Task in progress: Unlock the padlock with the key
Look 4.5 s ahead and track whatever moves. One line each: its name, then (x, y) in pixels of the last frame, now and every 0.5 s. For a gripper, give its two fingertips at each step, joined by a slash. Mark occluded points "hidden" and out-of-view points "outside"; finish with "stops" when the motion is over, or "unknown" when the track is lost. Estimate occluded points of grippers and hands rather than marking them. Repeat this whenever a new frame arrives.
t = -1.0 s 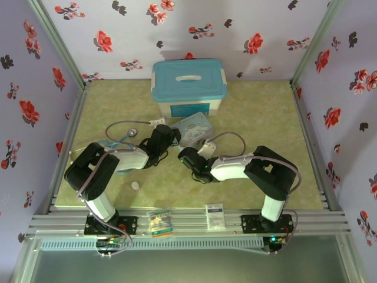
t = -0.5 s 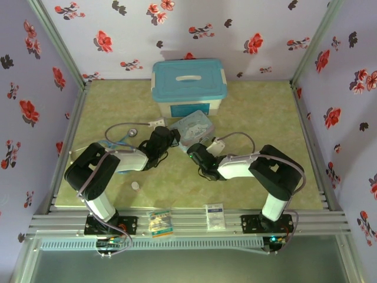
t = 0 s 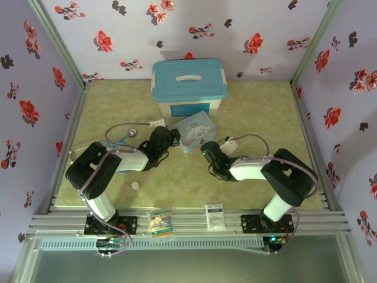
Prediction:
robot's left gripper: (174, 133)/(177, 132) (168, 132)/(171, 131) (159, 130)/(164, 129) (145, 131)/(151, 129) (153, 144)/(166, 141) (172, 155)/(191, 157) (163, 147)/(181, 144) (127, 132)/(150, 128) (97, 144)/(119, 140) (99, 138)/(119, 134)
robot's right gripper: (213, 145)/(214, 146) (219, 140)/(220, 141) (236, 157)/(237, 156) (239, 161)/(241, 160) (236, 158)/(244, 156) (240, 146)/(252, 148) (245, 142)/(262, 147) (266, 134)/(286, 143) (260, 132)/(279, 138) (259, 130)/(279, 136)

